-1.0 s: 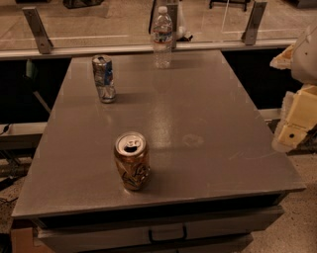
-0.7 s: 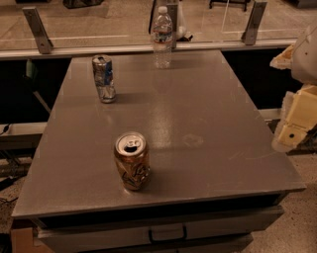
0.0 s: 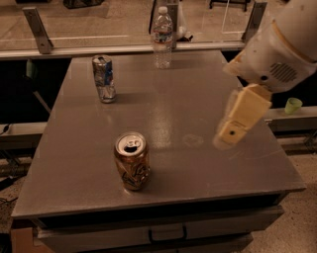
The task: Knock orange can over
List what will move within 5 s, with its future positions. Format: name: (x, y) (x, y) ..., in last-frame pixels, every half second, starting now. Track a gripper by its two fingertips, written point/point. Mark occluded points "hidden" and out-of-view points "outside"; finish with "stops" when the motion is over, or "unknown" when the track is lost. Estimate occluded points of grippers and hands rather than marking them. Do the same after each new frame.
orange soda can: (132, 161) (132, 161) (132, 161) (132, 161) (134, 160) (136, 158) (139, 156) (163, 120) (183, 85) (191, 77) (196, 86)
robot gripper: (219, 144)/(225, 69) (164, 160)/(174, 87) (140, 176)/(149, 103) (141, 187)/(144, 113) (135, 188)/(136, 119) (126, 183)/(127, 123) (116, 177)/(118, 128) (141, 130)/(141, 99) (160, 91)/(161, 71) (167, 88)/(166, 69) (171, 101)/(170, 81)

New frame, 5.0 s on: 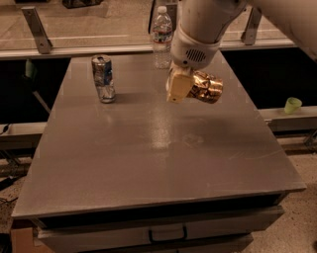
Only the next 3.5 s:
orange soda can: (196, 86) (192, 104) (187, 117) (180, 127) (174, 137) (176, 136) (176, 136) (175, 139)
robot gripper: (171, 101)/(170, 81) (169, 117)/(168, 97) (167, 128)/(168, 103) (164, 137)/(169, 104) (161, 145)/(170, 104) (176, 133)/(191, 76) (231, 119)/(240, 58) (275, 110)/(278, 45)

